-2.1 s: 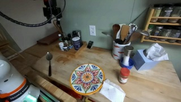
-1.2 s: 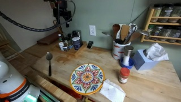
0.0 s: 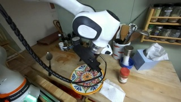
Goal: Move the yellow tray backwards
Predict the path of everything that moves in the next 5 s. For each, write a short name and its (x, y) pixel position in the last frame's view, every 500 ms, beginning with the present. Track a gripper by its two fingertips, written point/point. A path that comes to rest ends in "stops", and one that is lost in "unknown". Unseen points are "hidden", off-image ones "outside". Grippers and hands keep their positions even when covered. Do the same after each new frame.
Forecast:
yellow-rimmed patterned plate: (87, 78) (87, 78) (87, 78) (87, 78) (87, 78) (87, 78) (87, 78) (87, 78) (87, 78) (87, 77) (85, 74)
gripper: (89, 71)/(81, 62) (91, 71)/(82, 62) (98, 84)/(88, 73) (101, 96)/(91, 83) (98, 98)/(90, 85) (97, 95)/(90, 84) (97, 95)/(90, 83) (95, 96)/(89, 84) (92, 96)/(86, 84) (92, 92)/(87, 81) (93, 87)/(89, 77)

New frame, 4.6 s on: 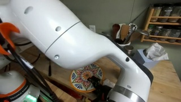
yellow-rimmed patterned plate: (87, 76) (85, 73) (84, 70) (83, 69) (81, 68) (78, 66) (77, 62) (78, 59) (83, 57) (86, 53) (90, 51)
gripper: (92, 91)/(88, 80) (93, 86)/(89, 76) (90, 82)/(89, 78) (89, 80)/(89, 79) (87, 78)/(87, 77) (87, 77)/(86, 76) (83, 72)/(83, 71) (80, 66)/(80, 65) (84, 62)/(84, 61) (84, 59)/(84, 58) (86, 56)/(86, 55)

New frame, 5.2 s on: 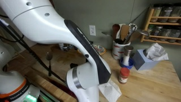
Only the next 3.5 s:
yellow-rimmed patterned plate: (91, 50) (93, 51) (94, 51) (95, 52) (97, 53) (99, 54) stops
gripper: (87, 55)/(87, 54) (90, 55)/(90, 54) (92, 55)/(92, 54) (92, 56)/(92, 53) (93, 59)/(93, 51) (94, 62)/(95, 53) (97, 63)/(98, 54) (99, 67)/(98, 57)

